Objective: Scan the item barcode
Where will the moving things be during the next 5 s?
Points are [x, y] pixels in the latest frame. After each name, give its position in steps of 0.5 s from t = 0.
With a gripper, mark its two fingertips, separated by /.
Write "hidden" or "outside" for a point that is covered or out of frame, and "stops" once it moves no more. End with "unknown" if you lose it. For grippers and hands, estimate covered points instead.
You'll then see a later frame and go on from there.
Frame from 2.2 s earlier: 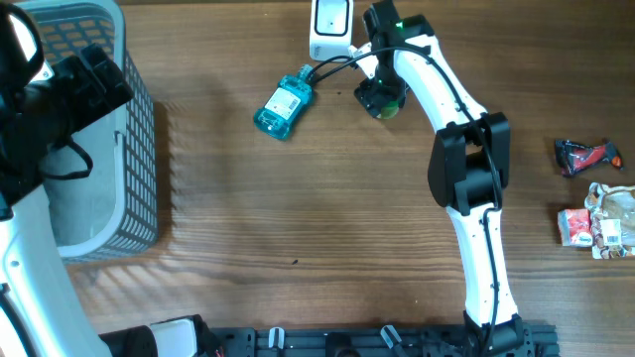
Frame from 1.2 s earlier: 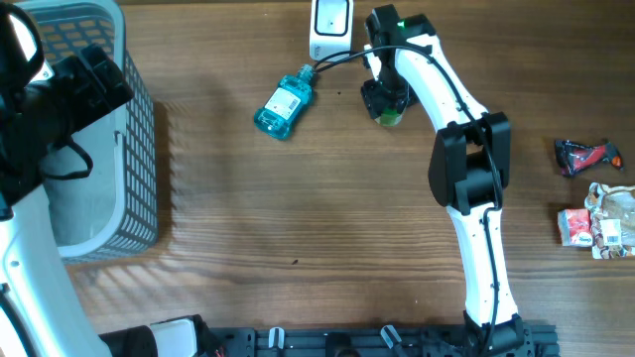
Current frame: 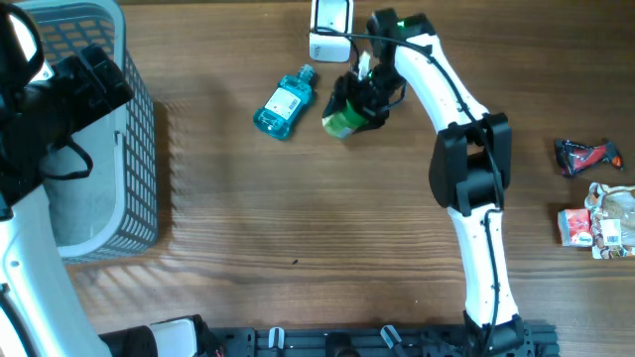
green-lidded jar: [346, 117] hidden hidden hidden hidden hidden hidden [584, 56] [596, 101] hidden hidden
robot's right gripper: [325, 117]/[349, 131] outside outside outside outside outside outside [601, 43]/[625, 70] [574, 102]/[584, 128] [610, 75]/[621, 120] outside/[492, 27]

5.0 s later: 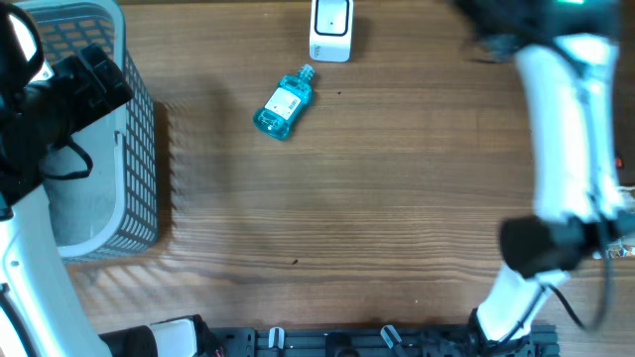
teal mouthwash bottle: [284, 104] [284, 104] [284, 104] [284, 104] [291, 119] [331, 157] [347, 140] [343, 124] [346, 111] [345, 107] [343, 123]
robot's right gripper: outside/[468, 33] [303, 45]/[339, 71] [291, 61]/[316, 82] [300, 68]/[316, 81] [311, 91]/[321, 99] [351, 123]/[361, 128] [352, 100]/[365, 106] [341, 85]/[355, 87] [339, 72]/[354, 73] [340, 84]/[355, 85] [334, 82]/[349, 83]

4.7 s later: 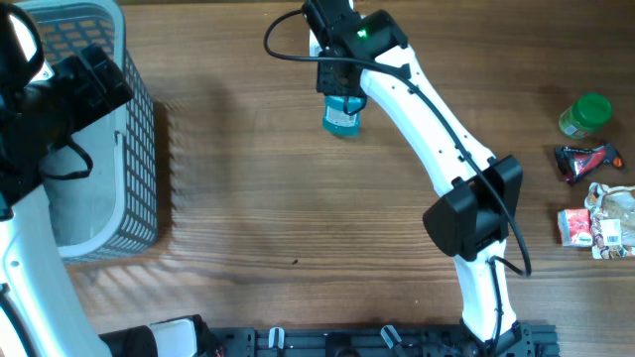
teal mouthwash bottle: [342, 106] [343, 135] [344, 164] [345, 180] [346, 183] [346, 183] [345, 182] [327, 183] [325, 170] [344, 162] [362, 178]
robot's right gripper: [337, 83]/[352, 84] [336, 91]/[350, 92] [325, 93]/[358, 97] [323, 101]/[371, 104] [326, 190]/[375, 179] [317, 222]/[360, 211] [329, 219]/[342, 217] [318, 196]/[333, 194] [318, 180]/[332, 180] [338, 163]/[354, 165] [361, 173]/[380, 176]

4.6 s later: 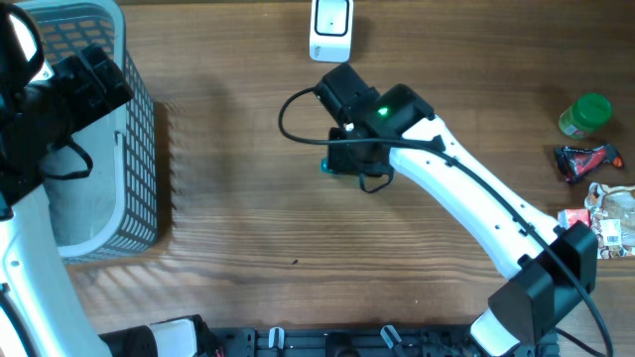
teal mouthwash bottle: [347, 161] [364, 180] stops
robot's right gripper: [343, 163]/[358, 165] [360, 173]/[380, 176] [341, 167]/[394, 177] [344, 165]/[395, 165] [341, 178]/[391, 174] [339, 180]/[385, 176] [341, 186]/[391, 183] [342, 184]/[387, 183] [346, 185]/[386, 185] [347, 182]/[388, 191] [350, 181]/[384, 190]

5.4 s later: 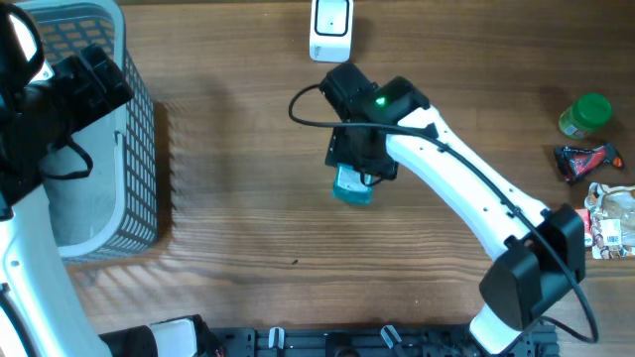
teal mouthwash bottle: [355, 175] [357, 166] [363, 159] [369, 150] [370, 149] [369, 148] [381, 172] [388, 156] [373, 167] [372, 168] [372, 154]
robot's right gripper: [339, 159]/[375, 168] [342, 156]/[379, 163] [336, 135]/[382, 154] [369, 116]/[404, 142] [361, 120]/[395, 143] [366, 122]/[392, 137] [376, 146]/[404, 159] [380, 130]/[411, 145] [360, 142]/[392, 154] [361, 147]/[394, 159] [361, 133]/[394, 145]

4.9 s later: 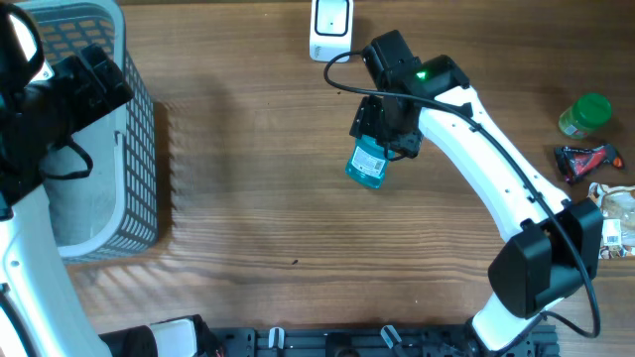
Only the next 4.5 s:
teal mouthwash bottle: [372, 155] [372, 154] [368, 122] [366, 101] [369, 119] [372, 121] [375, 123] [377, 125] hidden hidden
robot's right gripper: [361, 133]/[394, 146] [361, 132]/[394, 144] [347, 97]/[381, 105] [354, 90]/[388, 92] [353, 106]/[392, 108] [351, 109]/[399, 112] [348, 121]/[393, 102] [351, 129]/[379, 110] [357, 122]/[370, 112] [366, 72]/[382, 62]

